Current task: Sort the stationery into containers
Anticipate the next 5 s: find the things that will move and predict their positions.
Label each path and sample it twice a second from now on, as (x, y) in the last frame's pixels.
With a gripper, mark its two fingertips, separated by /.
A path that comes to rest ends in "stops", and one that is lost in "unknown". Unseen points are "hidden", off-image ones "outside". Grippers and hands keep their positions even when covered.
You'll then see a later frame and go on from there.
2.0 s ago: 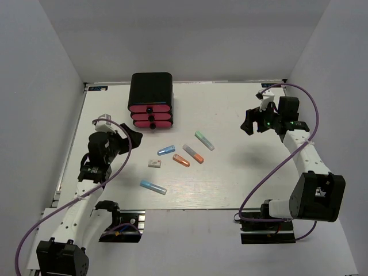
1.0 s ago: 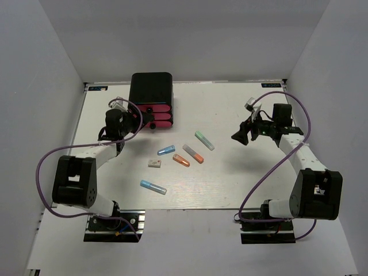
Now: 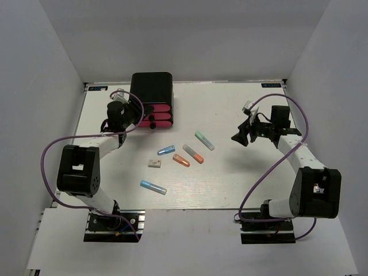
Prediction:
green highlighter: (205, 140) (205, 140) (205, 140) (205, 140) (197, 132) (181, 121) (164, 117) (151, 113) stops
robot's left gripper: (150, 111)/(153, 108) (147, 122)/(152, 118) (143, 127)/(153, 122) (135, 140)/(146, 135) (135, 157)/(145, 150) (136, 162)/(146, 154) (136, 161)/(146, 152) (139, 158)/(147, 151) (137, 166)/(143, 159) (135, 182)/(144, 169) (138, 189)/(148, 177)
robot's right gripper: (232, 137)/(238, 128) (221, 143)/(227, 133) (203, 141)/(211, 133) (202, 142)/(208, 136) (197, 138)/(199, 135) (168, 98)/(169, 93) (151, 110)/(152, 104) (155, 103)/(156, 99) (190, 133)/(194, 125) (196, 146)/(201, 139) (198, 146)/(203, 139)

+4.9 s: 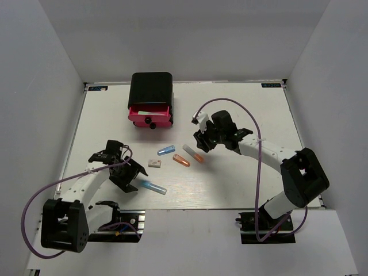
blue highlighter: (154, 187) (154, 187) (152, 189) (154, 153) (155, 115) (151, 103) (146, 109) (149, 109) stops
orange highlighter: (193, 154) (193, 154) (193, 154) (193, 154) (193, 154) (193, 154) (193, 154) (193, 154) (193, 153) (195, 152) (192, 129)
robot's left gripper: (137, 189)/(147, 176) (141, 189)/(149, 178) (146, 187)/(150, 183) (147, 158)/(151, 154) (149, 111)/(151, 107) (143, 98)/(145, 94) (141, 108)/(144, 104) (138, 99)/(146, 87) (127, 120)/(135, 110) (127, 148)/(135, 136) (136, 152)/(143, 140)
robot's right gripper: (197, 146)/(202, 139) (199, 145)/(204, 138) (200, 143)/(205, 137) (200, 141)/(206, 135) (202, 144)/(207, 138) (203, 145)/(208, 139) (203, 145)/(209, 138) (201, 152)/(207, 143) (195, 157)/(201, 148) (194, 155)/(197, 151) (192, 132)/(194, 127)

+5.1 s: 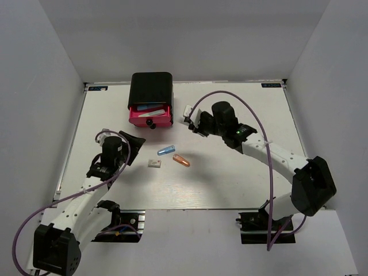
orange highlighter: (191, 125) (160, 105) (152, 106) (153, 112) (153, 110) hidden hidden hidden hidden hidden hidden
robot's left gripper: (137, 151)/(144, 140) (139, 149)/(145, 138) (142, 148)/(149, 136) (146, 141)/(152, 130) (148, 134)/(154, 122) (148, 127)/(153, 114) (150, 122)/(152, 116) (151, 127)/(157, 120) (155, 119)/(161, 113) (156, 117)/(161, 113) (157, 115)/(161, 111)
robot's right gripper: (189, 126)/(191, 122) (159, 107)/(160, 102) (154, 109)/(155, 103) (155, 110)/(156, 101) (188, 113)/(191, 106) (202, 128)/(205, 121) (204, 136)/(208, 129) (206, 140)/(209, 133) stops

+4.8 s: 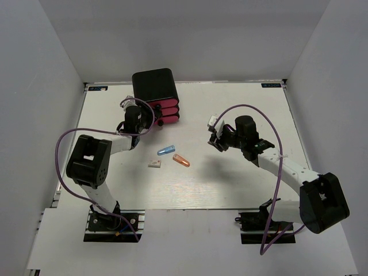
small orange cutter: (181, 160) (181, 160) (181, 160) (181, 160) (181, 160) (181, 162) (177, 150) (161, 122) (156, 119) (156, 124) (156, 124)
robot's left gripper: (156, 116)/(161, 111) (157, 115)/(161, 111) (152, 127)/(156, 123) (146, 131)/(154, 124) (133, 137)/(143, 130) (129, 154)/(138, 146) (132, 154)/(142, 148) (138, 155)/(149, 152) stops
robot's right gripper: (208, 142)/(211, 135) (208, 142)/(211, 135) (205, 150)/(208, 140) (192, 165)/(193, 153) (182, 167)/(184, 156) (183, 165)/(183, 161) (183, 155)/(183, 151) (163, 118)/(163, 113) (160, 119)/(160, 113) (165, 120)/(165, 120) (177, 155)/(173, 146)

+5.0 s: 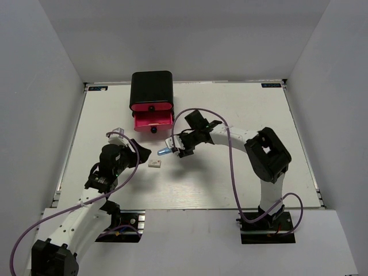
small blue cutter: (166, 150) (166, 150) (167, 152) (171, 158) (175, 162) (168, 140) (160, 117) (159, 118) (160, 119) hidden hidden
robot's left gripper: (140, 153)/(150, 151) (139, 156)/(150, 152) (139, 156)/(150, 152) (139, 156)/(149, 152) (139, 155)/(149, 151) (139, 157)/(149, 153) (142, 156)/(150, 152) (146, 151)/(152, 148) (154, 136)/(155, 136) (154, 129)/(155, 129) (155, 123)/(155, 122)
robot's right gripper: (177, 155)/(173, 145) (172, 153)/(168, 143) (172, 152)/(169, 147) (177, 158)/(174, 154) (180, 164)/(177, 158) (177, 150)/(176, 146) (162, 115)/(163, 110) (163, 121)/(163, 112) (173, 109)/(174, 107) (194, 118)/(195, 116) (200, 126)/(201, 124)

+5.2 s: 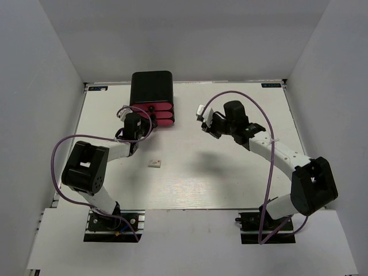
robot's left gripper: (155, 122)/(155, 121) (155, 120)/(156, 118) (154, 134)/(160, 127) (152, 129)/(158, 124) (152, 128)/(156, 123) (153, 127)/(155, 125) (148, 133)/(154, 127) (150, 128)/(156, 122) (150, 124)/(155, 119) (151, 123)/(154, 120) (150, 134)/(154, 131)
robot's right gripper: (202, 129)/(203, 127) (204, 133)/(205, 131) (204, 135)/(205, 133) (207, 136)/(207, 134) (207, 136)/(208, 134) (207, 137)/(208, 135) (206, 138)/(207, 136) (207, 140)/(208, 138) (207, 140)/(208, 138) (207, 140)/(208, 137) (206, 143)/(208, 136)

